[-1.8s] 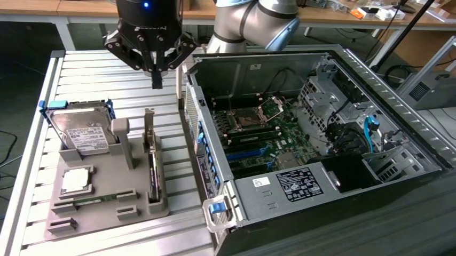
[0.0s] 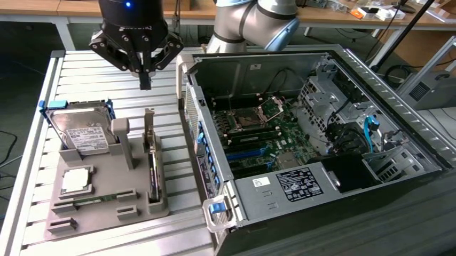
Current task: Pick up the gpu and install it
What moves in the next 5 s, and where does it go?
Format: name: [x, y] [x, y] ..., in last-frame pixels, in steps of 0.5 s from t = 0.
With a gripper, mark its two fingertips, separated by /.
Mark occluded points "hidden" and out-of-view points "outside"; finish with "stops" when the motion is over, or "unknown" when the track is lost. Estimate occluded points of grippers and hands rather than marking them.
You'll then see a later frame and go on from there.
gripper: [146, 85]/[146, 85] [143, 85]/[142, 85] [139, 86]/[139, 86] [136, 86]/[136, 86] [132, 86]/[132, 86] [129, 86]/[129, 86] [129, 86]/[128, 86] [129, 87]/[128, 87] [129, 88]/[128, 88] [129, 90]/[128, 90] [129, 92]/[128, 92]

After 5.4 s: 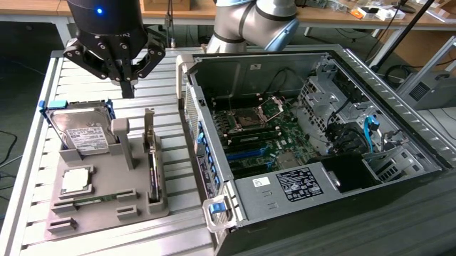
gripper: [129, 94]/[129, 94] [129, 95]/[129, 95] [129, 96]/[129, 96] [129, 98]/[129, 98] [129, 100]/[129, 100] [130, 101]/[129, 101] [130, 103]/[129, 103] [130, 104]/[129, 104] [130, 106]/[129, 106] [130, 108]/[130, 108] [130, 110]/[130, 110]

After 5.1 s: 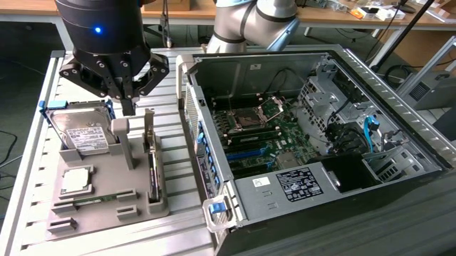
gripper: [130, 110]/[130, 111] [130, 113]/[130, 113] [130, 116]/[130, 116] [131, 117]/[130, 118] [131, 119]/[130, 119] [131, 121]/[130, 121] [131, 123]/[131, 123] [131, 126]/[131, 126] [131, 129]/[131, 129] stops

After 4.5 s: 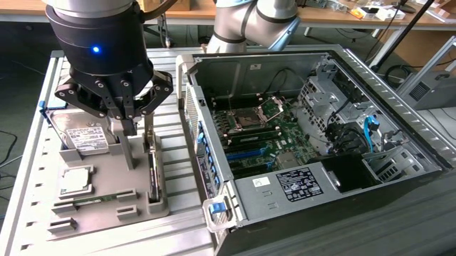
gripper: [131, 130]/[131, 130] [131, 130]/[131, 130] [131, 130]/[131, 130] [141, 129]/[121, 131] [147, 128]/[114, 131] [147, 128]/[114, 131] [148, 131]/[115, 133] [148, 132]/[116, 135] [148, 133]/[116, 136] stops

